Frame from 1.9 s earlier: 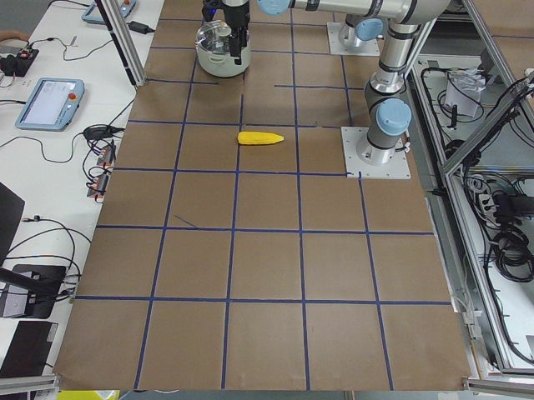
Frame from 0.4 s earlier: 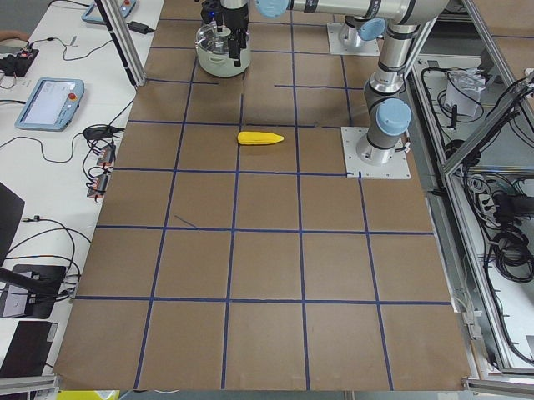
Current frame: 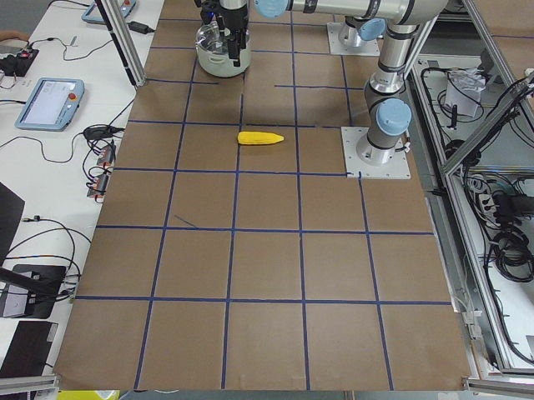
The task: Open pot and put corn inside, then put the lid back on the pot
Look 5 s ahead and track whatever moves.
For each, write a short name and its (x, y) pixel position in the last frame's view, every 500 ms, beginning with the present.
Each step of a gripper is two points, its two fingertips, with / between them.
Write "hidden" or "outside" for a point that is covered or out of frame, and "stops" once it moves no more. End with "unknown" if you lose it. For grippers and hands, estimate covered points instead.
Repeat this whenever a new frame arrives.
yellow corn cob: (259, 138) (259, 138) (259, 138) (259, 138) (259, 138) (259, 138) (259, 138) (257, 130) (250, 107) (236, 62) (227, 49)
glass pot lid: (223, 36) (223, 33) (223, 30) (225, 23) (231, 14) (254, 2) (263, 1) (265, 1) (265, 1) (265, 1) hidden
robot's left gripper: (238, 67)/(243, 50) (238, 67)/(242, 50) (237, 67)/(242, 50) (237, 66)/(242, 49) (241, 75)/(246, 58) (245, 121)/(250, 103) (250, 145)/(255, 129) (251, 145)/(254, 135) (243, 112)/(245, 105) (226, 63)/(227, 57) (214, 37)/(216, 33)
robot's right gripper: (222, 36)/(219, 26) (221, 33)/(219, 26) (223, 30)/(221, 23) (230, 9)/(228, 2) outside outside outside stops

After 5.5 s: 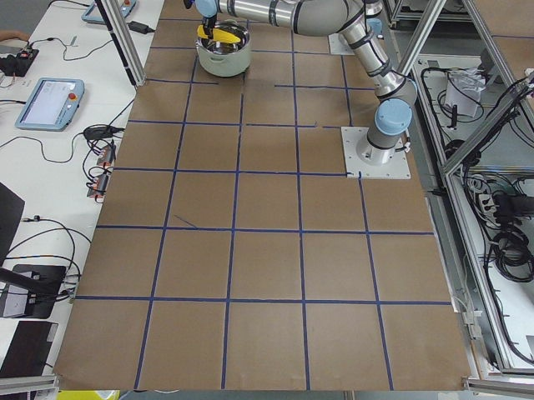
yellow corn cob: (219, 35) (222, 45) stops
robot's left gripper: (210, 39)/(211, 35) (210, 47)/(215, 35) (209, 61)/(215, 46) (229, 77)/(232, 60) (243, 70)/(246, 54) (258, 61)/(260, 44) (261, 61)/(259, 45) (262, 62)/(261, 46) (247, 57)/(247, 41) (237, 61)/(237, 44) (232, 66)/(232, 49)
robot's right gripper: outside outside outside (239, 5)/outside (223, 21)/(221, 15) (218, 30)/(217, 24) stops

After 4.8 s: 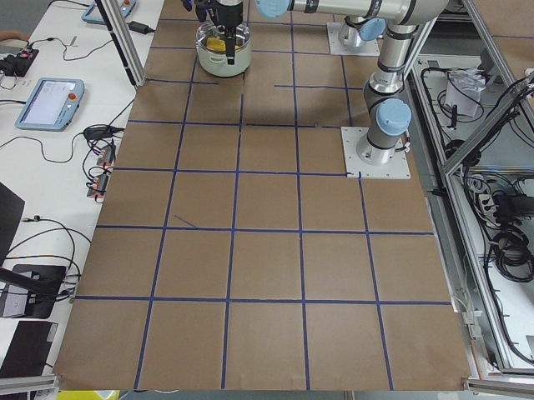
robot's right gripper: (222, 32)/(220, 26) (222, 32)/(220, 26) (221, 32)/(220, 26) (221, 32)/(219, 25) (221, 31)/(218, 19) (228, 4)/outside outside outside outside stops

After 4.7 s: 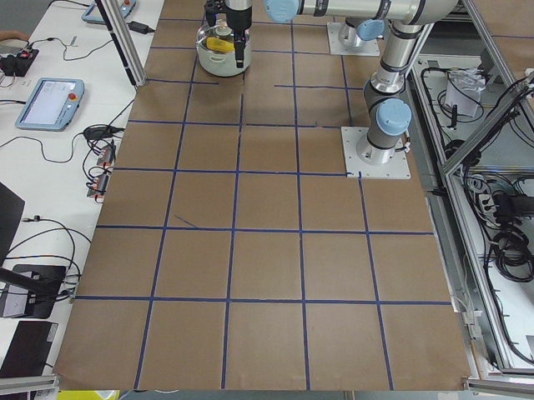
robot's right gripper: outside outside outside outside outside outside outside outside outside outside (221, 21)/(220, 9)

